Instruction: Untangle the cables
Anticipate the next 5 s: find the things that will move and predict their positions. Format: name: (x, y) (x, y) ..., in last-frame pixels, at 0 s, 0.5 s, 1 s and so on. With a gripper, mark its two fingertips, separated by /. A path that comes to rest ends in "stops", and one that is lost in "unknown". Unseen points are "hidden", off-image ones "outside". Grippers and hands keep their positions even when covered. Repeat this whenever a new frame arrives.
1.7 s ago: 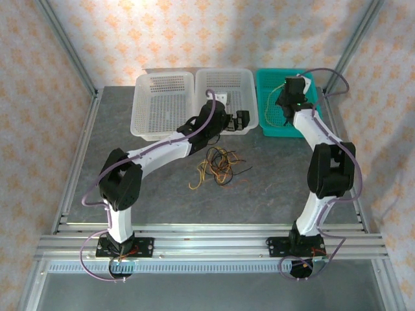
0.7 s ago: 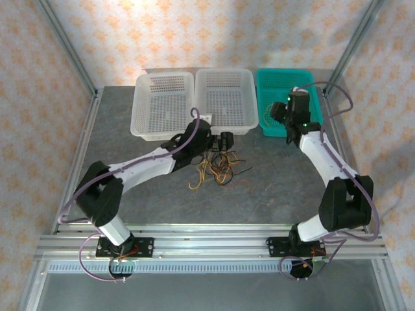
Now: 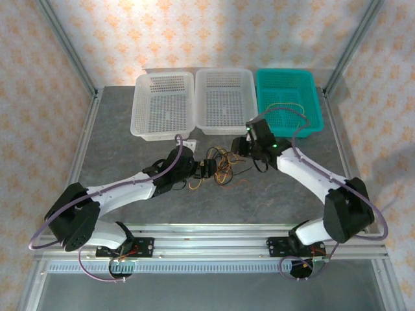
black cable: (222, 162) (222, 162) (222, 162) (222, 160) (222, 156) (220, 149) (226, 134) (238, 121) (240, 121) (236, 119) (231, 112)
robot's left gripper: (195, 162)/(214, 163) (193, 166)/(211, 165) (190, 166)/(208, 164) (187, 167)/(205, 165) (192, 163)/(210, 161) (195, 165)/(215, 163) (194, 167)/(213, 163) (190, 167)/(210, 162) (193, 156)/(212, 151) (192, 136)/(213, 132) (188, 119)/(208, 113)
robot's right gripper: (235, 146)/(244, 148) (222, 160)/(229, 161) (221, 155)/(227, 156) (227, 159)/(227, 159) (228, 154)/(228, 154) (226, 144)/(226, 144) (233, 128)/(233, 128) (252, 115)/(252, 115) (256, 117)/(256, 117) (245, 105)/(245, 105) (230, 82)/(230, 82)

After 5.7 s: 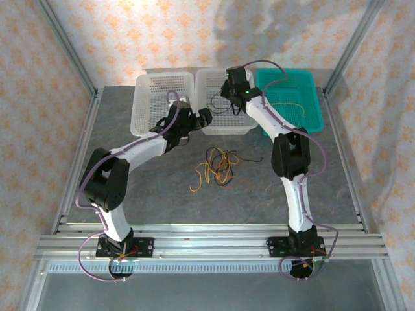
black cable: (228, 159) (228, 159) (228, 159) (228, 159) (228, 159) (228, 159) (228, 159) (228, 159) (227, 158) (226, 156) (220, 151)
thin orange cable: (224, 165) (224, 165) (224, 165) (224, 165) (224, 165) (224, 165) (224, 165) (225, 165) (226, 164) (228, 163) (235, 154)
black cable: (220, 172) (220, 172) (220, 172) (220, 172) (220, 172) (220, 172) (220, 172) (220, 172) (219, 171) (216, 171) (210, 171)
robot's left gripper: (188, 120)/(207, 114) (188, 129)/(208, 124) (190, 142)/(210, 141) (178, 159)/(199, 159) (185, 169)/(206, 169) (196, 170)/(217, 172) (200, 169)/(221, 171) (205, 168)/(226, 170) (203, 167)/(224, 170) stops
robot's right gripper: (226, 89)/(230, 91) (228, 100)/(231, 101) (230, 115)/(234, 116) (240, 149)/(244, 150) (237, 167)/(242, 168) (234, 171)/(239, 172) (237, 175)/(238, 175) (239, 174)/(239, 174) (237, 157)/(237, 157) (242, 149)/(242, 149) (258, 116)/(258, 116)

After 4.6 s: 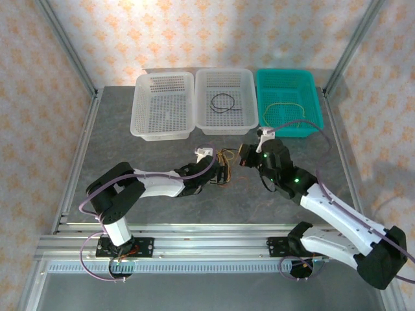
black cable: (226, 156) (219, 150) (218, 150) (218, 150) (220, 151) stops
thin orange cable: (228, 163) (237, 153) (256, 151) (286, 139) (262, 137) (255, 135) (248, 135) (239, 135) (231, 136) (210, 122) (180, 99)
black cable: (215, 171) (210, 171) stops
robot's left gripper: (201, 167)/(223, 169) (200, 168)/(221, 170) (198, 169)/(220, 171) (198, 169)/(220, 171) (198, 153)/(220, 157) (193, 124)/(216, 130) (199, 107)/(222, 121) (217, 112)/(234, 128) (230, 129)/(234, 133) (215, 119)/(215, 120) (184, 81)/(184, 81)
robot's right gripper: (243, 146)/(243, 146) (262, 114)/(262, 114) (290, 96)/(290, 96) (312, 79)/(312, 79) (297, 86)/(297, 86) (273, 88)/(273, 88) (247, 88)/(247, 88) (236, 92)/(236, 92) (237, 91)/(237, 91) (245, 91)/(245, 91) (229, 107)/(240, 106)

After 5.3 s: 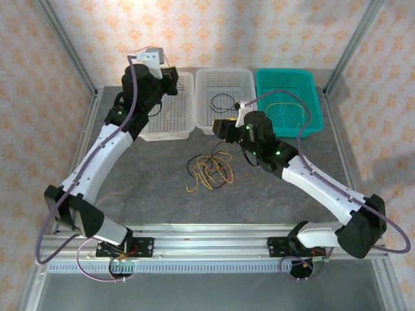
black cable: (220, 153) (220, 153) (220, 153) (220, 153) (220, 153) (220, 153) (220, 153) (220, 153) (220, 152) (220, 148) (221, 144)
thin orange cable: (162, 86) (158, 85) (156, 89) (159, 102) (164, 111) (167, 113) stops
robot's left gripper: (174, 68)/(174, 68) (162, 50)/(162, 50) (164, 74)/(164, 74) (166, 87)/(166, 86) (159, 101)/(175, 95) (166, 115)/(184, 113) (181, 146)/(198, 147) (181, 153)/(197, 154) (182, 153)/(198, 154) (186, 156)/(203, 156) (191, 159)/(208, 159)
robot's right gripper: (216, 121)/(227, 120) (217, 118)/(228, 119) (221, 116)/(232, 117) (218, 116)/(229, 117) (214, 117)/(226, 119) (219, 131)/(234, 134) (219, 141)/(231, 148) (215, 142)/(225, 148) (217, 142)/(219, 143) (219, 139)/(219, 139) (226, 131)/(226, 131)

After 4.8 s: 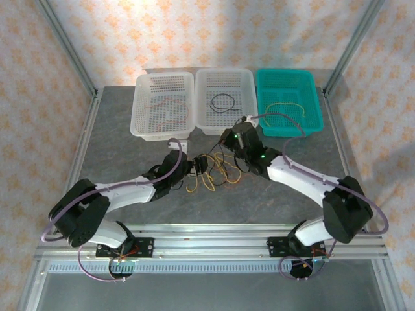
black cable: (220, 146) (224, 140) (235, 131) (247, 117) (247, 108) (247, 99) (243, 95) (226, 104) (222, 108) stops
robot's left gripper: (188, 158)/(205, 158) (199, 159)/(215, 160) (198, 163)/(214, 164) (196, 164)/(213, 166) (196, 152)/(213, 154) (195, 145)/(212, 146) (186, 121)/(202, 120) (185, 130)/(201, 129) (183, 133)/(199, 131) (189, 148)/(205, 148) (192, 169)/(208, 168)
robot's right gripper: (225, 133)/(225, 133) (228, 125)/(228, 125) (238, 107)/(238, 107) (264, 88)/(264, 88) (268, 86)/(268, 86) (258, 70)/(258, 70) (239, 65)/(239, 65) (221, 83)/(225, 84) (221, 91)/(229, 93) (229, 109)/(234, 110) (221, 151)/(227, 150)

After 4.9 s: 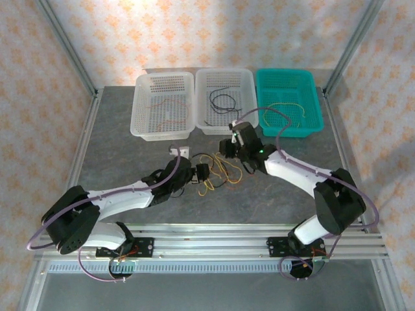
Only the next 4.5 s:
thin orange cable: (231, 179) (231, 179) (231, 179) (232, 178) (233, 177) (236, 171) (236, 166) (242, 165) stops
yellow cable: (225, 167) (225, 167) (226, 167) (228, 162) (230, 152) (232, 140) (237, 132) (243, 127) (240, 127) (239, 124)
robot's left gripper: (190, 167)/(206, 166) (196, 170)/(211, 169) (202, 171)/(217, 170) (206, 165)/(222, 164) (204, 161)/(224, 160) (205, 161)/(225, 161) (200, 158)/(221, 158) (197, 150)/(219, 150) (224, 153)/(241, 158) (234, 158)/(245, 162)
robot's right gripper: (222, 145)/(228, 145) (229, 159)/(235, 159) (236, 166)/(245, 166) (238, 170)/(240, 170) (238, 159)/(238, 159) (239, 148)/(239, 148) (246, 141)/(246, 141) (253, 137)/(253, 137) (248, 137)/(248, 137) (247, 133)/(247, 133)

